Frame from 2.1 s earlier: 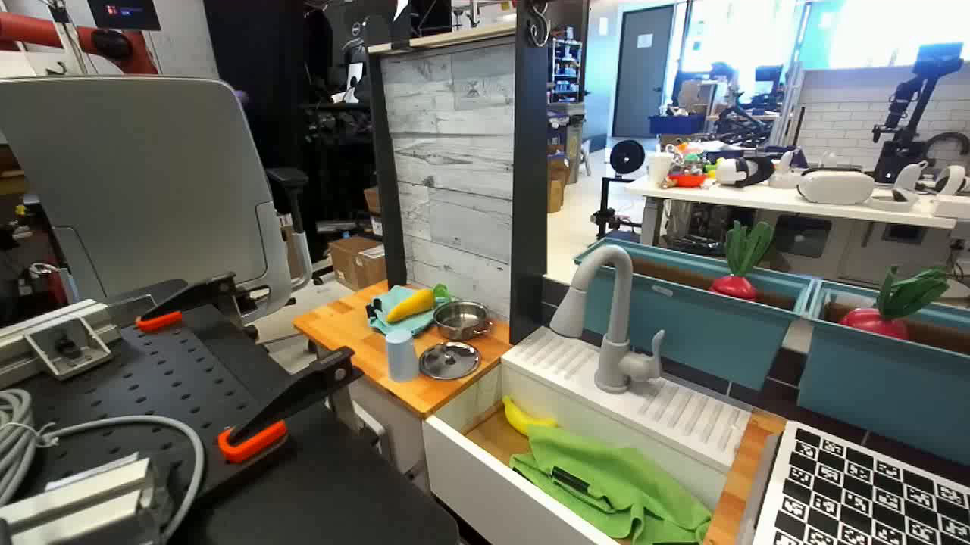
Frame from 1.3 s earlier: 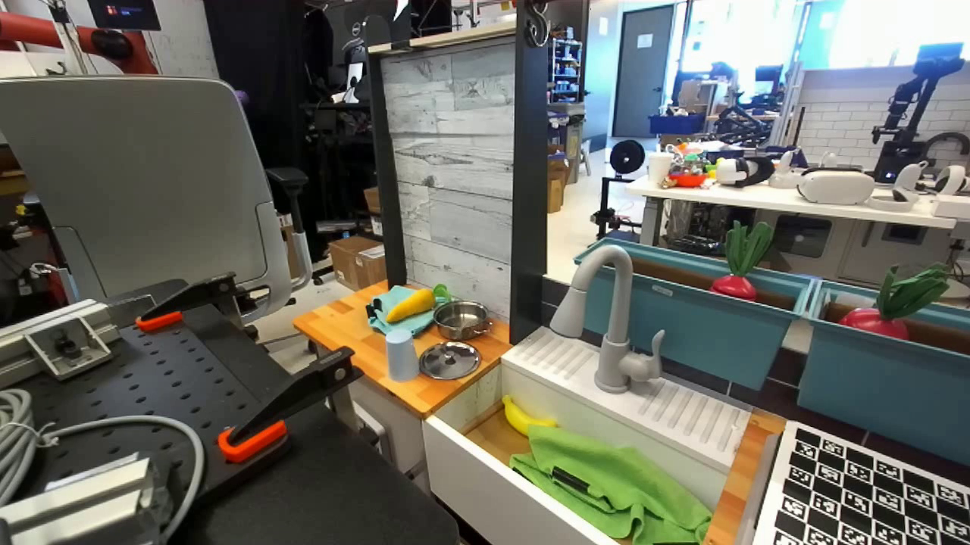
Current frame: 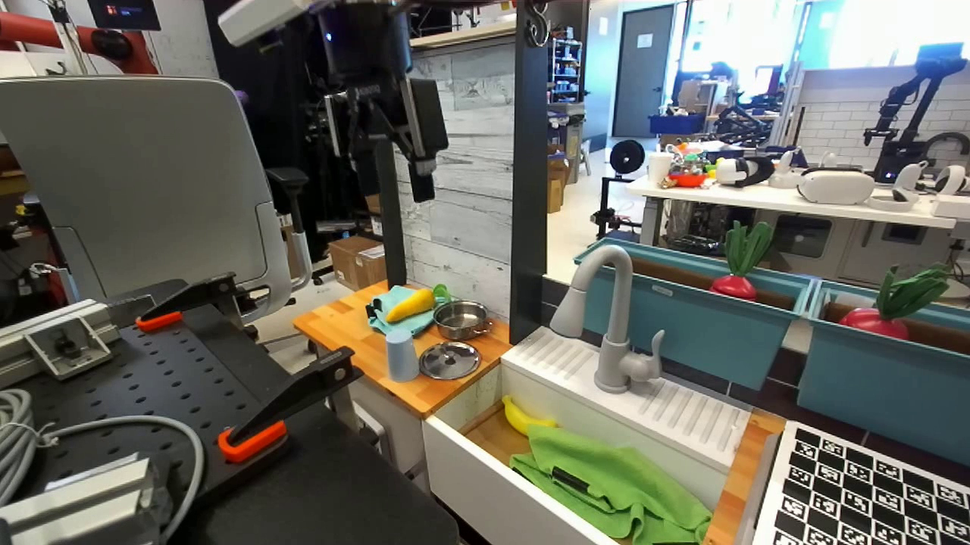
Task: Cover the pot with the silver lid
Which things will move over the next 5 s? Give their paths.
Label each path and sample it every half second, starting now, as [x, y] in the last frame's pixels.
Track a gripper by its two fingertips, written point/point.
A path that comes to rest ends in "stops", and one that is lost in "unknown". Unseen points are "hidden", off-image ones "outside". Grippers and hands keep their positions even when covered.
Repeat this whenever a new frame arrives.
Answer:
gripper: [423, 197]/[373, 193] [455, 272]/[406, 260] [463, 331]/[417, 314] [471, 357]/[428, 340] [479, 361]/[438, 345] [476, 361]/[442, 349] [472, 354]/[461, 350] [470, 353]/[462, 351] [490, 355]/[458, 344] [499, 347]/[458, 331] [478, 333]/[437, 320]

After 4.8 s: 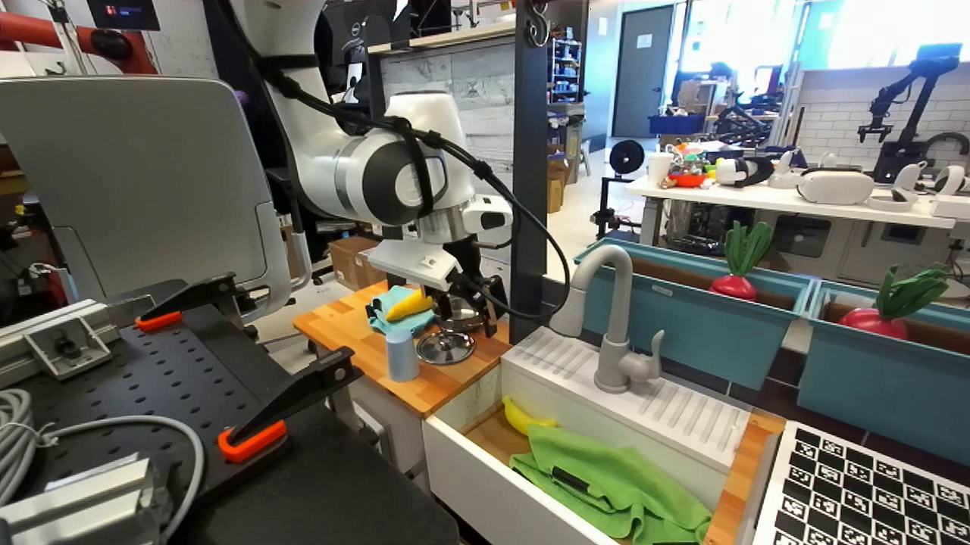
gripper: [490, 335]/[448, 320] [465, 337]/[423, 325] [448, 348]/[415, 340] [449, 346]/[432, 342] [469, 342]/[430, 334] [463, 349]/[431, 343] [456, 347]/[447, 345] [457, 348]/[448, 346] [456, 355]/[445, 353] [452, 363]/[441, 361] [457, 337]/[446, 335]

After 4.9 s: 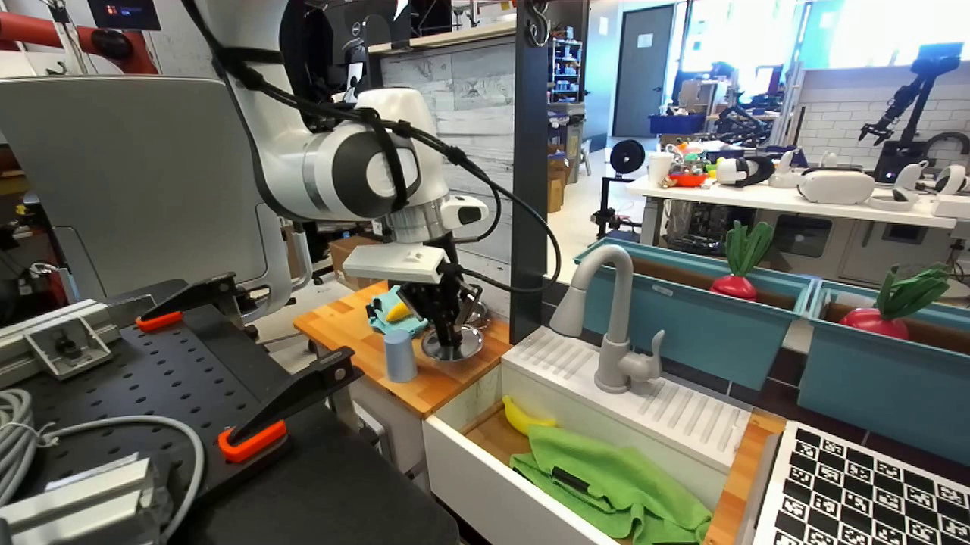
silver pot lid: [452, 342] [456, 311] [449, 299] [452, 302] [455, 305] stops
gripper: [455, 342]/[445, 341] [461, 307]/[450, 306] [452, 296]/[442, 295] [453, 294]/[443, 293] [459, 302]/[450, 301] [463, 309]/[453, 308] [461, 310]/[452, 308] [463, 311]/[443, 308] [472, 308]/[431, 302] [470, 307]/[428, 301] [460, 286]/[417, 282]

